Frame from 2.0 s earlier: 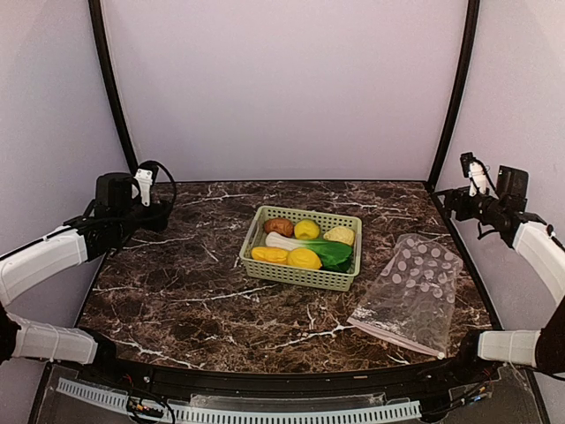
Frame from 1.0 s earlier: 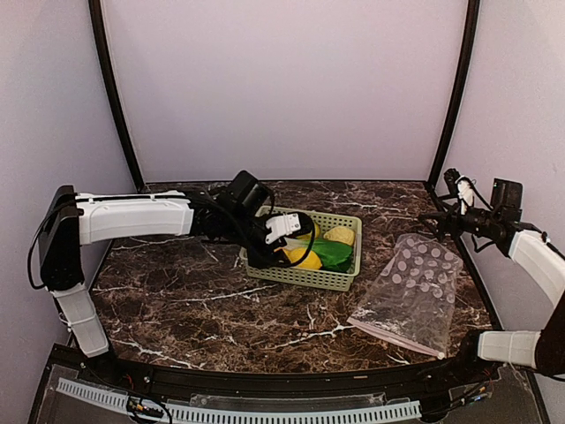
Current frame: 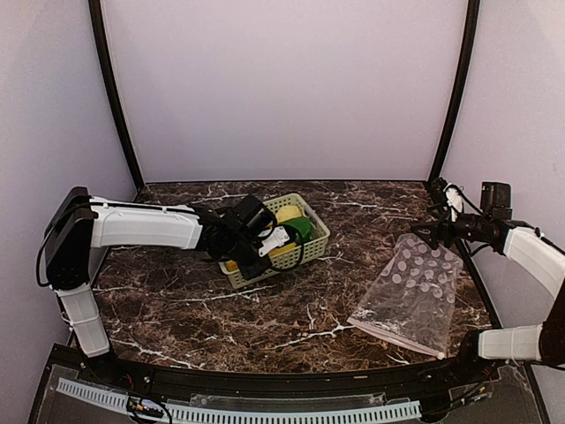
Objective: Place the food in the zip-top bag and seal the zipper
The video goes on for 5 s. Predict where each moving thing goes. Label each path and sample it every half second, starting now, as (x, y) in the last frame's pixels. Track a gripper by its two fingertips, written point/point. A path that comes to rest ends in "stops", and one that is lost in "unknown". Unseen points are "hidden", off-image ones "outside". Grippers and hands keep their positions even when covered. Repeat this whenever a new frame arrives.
green perforated basket: (270, 242) (214, 249) stops
clear zip-top bag: (411, 296) (411, 296) (411, 296) (411, 296) (411, 295) (410, 292) (402, 273) (371, 226) (361, 216) (356, 216) (350, 216)
yellow lemon: (282, 249) (236, 245) (236, 245) (236, 245) (236, 245) (236, 245) (236, 245) hidden hidden hidden (236, 245)
orange-yellow mango: (244, 261) (216, 272) (219, 270) (219, 270) (219, 270) (219, 270) (219, 270) hidden hidden (219, 270) (219, 270)
bok choy: (276, 239) (221, 244) stops
pale yellow bumpy vegetable: (289, 216) (216, 219) hidden hidden hidden hidden hidden (216, 219) stops
robot's left gripper: (262, 262)/(263, 263) (239, 264)/(240, 264) (236, 243)/(256, 247) (230, 228)/(248, 230) (236, 234)/(254, 236) (230, 238)/(248, 241) (236, 240)/(257, 243) (298, 229)/(322, 228) (323, 220)/(344, 214) (320, 225)/(335, 220) (328, 211)/(328, 211)
robot's right gripper: (412, 229)/(427, 211) (406, 233)/(420, 215) (412, 266)/(417, 244) (399, 329)/(394, 308) (391, 340)/(388, 318) (388, 329)/(387, 315) (385, 302)/(385, 301) (351, 213)/(351, 212) (340, 214)/(341, 213) (341, 212)/(341, 212) (337, 214)/(343, 206)

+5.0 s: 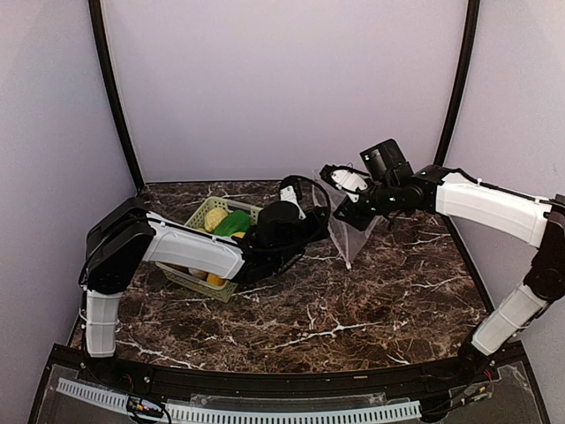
clear zip-top bag: (350, 216) (346, 212) (363, 189) (374, 179) (390, 181) (377, 213) (372, 215) (372, 215) (367, 207) (355, 197) (349, 198)
yellow lemon: (236, 245) (236, 245) (236, 245) (236, 245) (236, 245) (236, 245) (236, 245) (234, 240) (249, 213) (294, 176) (319, 173)
robot's left gripper: (329, 211)/(329, 211) (331, 213)/(331, 213) (328, 222)/(344, 220) (277, 198)/(307, 202) (201, 228)/(229, 236) (218, 241)/(240, 248) (223, 239)/(244, 247) (228, 242)/(244, 249) (221, 206)/(238, 211) (294, 166)/(309, 172) (317, 180)/(333, 179)
robot's right gripper: (336, 215)/(343, 206) (345, 207)/(348, 204) (373, 175)/(373, 175) (398, 165)/(399, 165) (389, 176)/(390, 175) (371, 216)/(371, 216) (367, 217)/(368, 216) (366, 218)/(367, 218) (364, 201)/(364, 201) (346, 194)/(346, 194) (339, 193)/(339, 193)

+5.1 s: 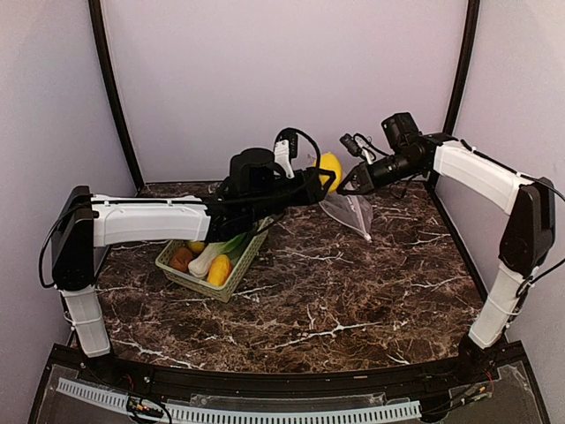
clear zip-top bag: (347, 199) (362, 192) (364, 189) (362, 186) (377, 176) (377, 179) (385, 174) (398, 166) (389, 177) (368, 194) (348, 203)
yellow lemon: (326, 172) (324, 184) (345, 205) (371, 227) (373, 216) (366, 207) (368, 206) (382, 197) (394, 203) (389, 215) (376, 218)
orange-yellow mango: (219, 270) (219, 270) (219, 270) (219, 270) (219, 270) (219, 270) (219, 270) (219, 270) (221, 269) (227, 246) (250, 208)
robot's left gripper: (318, 178)/(333, 176) (313, 193)/(330, 189) (318, 182)/(348, 179) (267, 150)/(302, 154) (188, 207)/(222, 216) (197, 247)/(221, 253) (209, 267)/(228, 271) (213, 274)/(231, 277) (215, 270)/(232, 273) (214, 249)/(230, 252) (243, 209)/(258, 215)
robot's right gripper: (338, 191)/(338, 191) (345, 176)/(345, 176) (342, 174)/(343, 174) (367, 163)/(367, 163) (390, 147)/(390, 147) (389, 167)/(389, 167) (390, 159)/(390, 159) (421, 138)/(422, 138) (393, 166)/(393, 166) (362, 182)/(362, 182) (342, 190)/(342, 189)

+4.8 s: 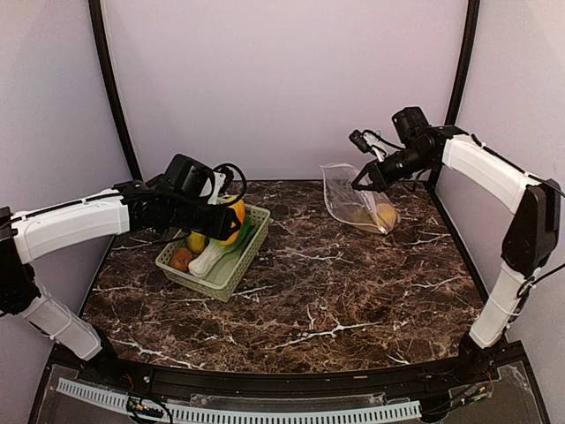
clear zip-top bag: (357, 201) (334, 206) (336, 205) (337, 201) (337, 195) (348, 179) (365, 155) (357, 191) (355, 192) (352, 195) (350, 197)
yellow lemon: (384, 216) (364, 221) (358, 222) (354, 223) (348, 223) (355, 207) (370, 182) (361, 217) stops
orange-yellow mango: (231, 221) (286, 187) (313, 176) (313, 171) (351, 225) (360, 213) (374, 189) (363, 225) stops
robot's left gripper: (224, 221)/(240, 226) (277, 185)/(291, 192) (309, 178)/(322, 183) (307, 173)/(324, 176) (303, 164)/(332, 166) (285, 158)/(316, 169) (194, 195)/(220, 199) (186, 237)/(209, 242) (176, 251)/(195, 257) stops
robot's right gripper: (353, 187)/(353, 186) (324, 193)/(324, 193) (320, 189)/(320, 188) (324, 181)/(324, 181) (330, 170)/(331, 170) (343, 170)/(343, 170) (387, 128)/(387, 128) (359, 170)/(360, 170) (355, 172)/(355, 172) (352, 176)/(352, 176) (349, 179)/(349, 179)

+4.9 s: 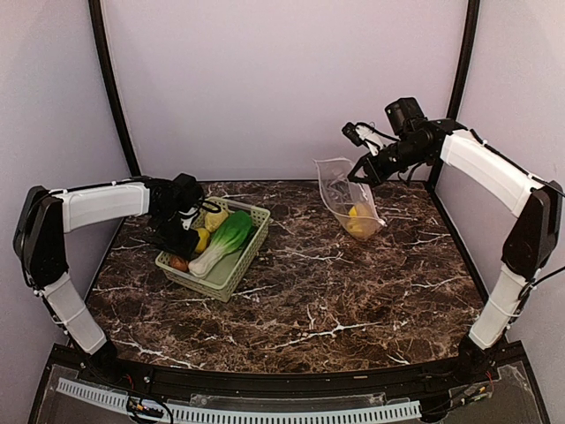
clear zip-top bag: (350, 197) (349, 199) (349, 199) (349, 199) (350, 195) (352, 194) (352, 193) (359, 189) (366, 189) (376, 191) (377, 202)
yellow lemon: (359, 217) (358, 217) (358, 217) (358, 217) (358, 217) (358, 217) (358, 218) (361, 219) (365, 222) (371, 227) (373, 231)
orange-yellow mango: (360, 228) (359, 229) (359, 229) (359, 229) (359, 229) (358, 229) (357, 229) (360, 227) (365, 230) (372, 235) (374, 242)
brown potato: (180, 261) (180, 261) (183, 261) (183, 251) (248, 162) (324, 158) (327, 156) (346, 196) (359, 213) (370, 217) (366, 226)
robot's left gripper: (173, 252)/(191, 258) (173, 254)/(190, 260) (177, 257)/(193, 263) (177, 252)/(192, 257) (241, 157)/(255, 159) (317, 156)/(330, 160) (319, 157)/(334, 156) (326, 156)/(351, 154) (317, 150)/(345, 158) (249, 171)/(276, 181) (237, 207)/(261, 216)
robot's right gripper: (349, 179)/(349, 179) (348, 181)/(348, 181) (348, 181)/(348, 181) (348, 181)/(348, 181) (349, 176)/(349, 176) (348, 174)/(348, 174) (349, 170)/(350, 170) (362, 160)/(363, 160) (378, 151)/(378, 151) (388, 157)/(388, 157) (387, 173)/(387, 173)

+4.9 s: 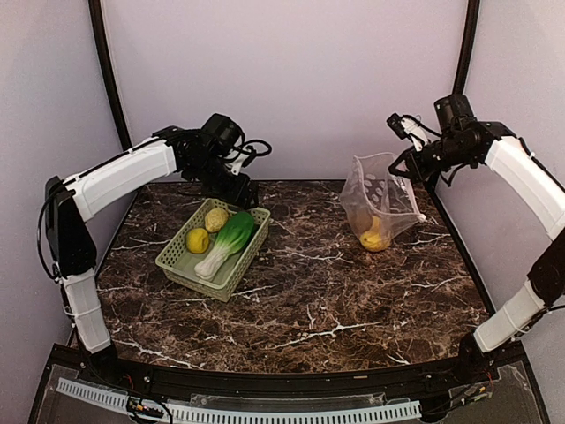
clear zip-top bag: (379, 201) (371, 207) (366, 211) (368, 212) (366, 211) (364, 207) (364, 208) (364, 211) (364, 212) (359, 212) (358, 210)
brown potato: (367, 224) (362, 229) (358, 232) (359, 233) (358, 232) stops
bok choy: (226, 244) (226, 244) (226, 244) (225, 245) (227, 246) (227, 245) (227, 245) (226, 245) (226, 245) (234, 187) (298, 148)
robot's left gripper: (233, 199)/(258, 206) (230, 216)/(252, 225) (234, 225)/(255, 234) (241, 229)/(255, 235) (243, 199)/(247, 201) (250, 107)/(257, 108) (226, 190)/(249, 201) (225, 221)/(247, 231) (237, 229)/(245, 233) (243, 168)/(244, 168) (295, 114)/(296, 116)
robot's right gripper: (390, 170)/(391, 170) (376, 181)/(377, 181) (370, 186)/(371, 186) (372, 188)/(372, 188) (371, 185)/(371, 184) (364, 177)/(365, 177) (365, 187)/(365, 186) (365, 190)/(365, 190) (364, 192)/(365, 191) (360, 192)/(360, 192) (354, 186)/(354, 186)

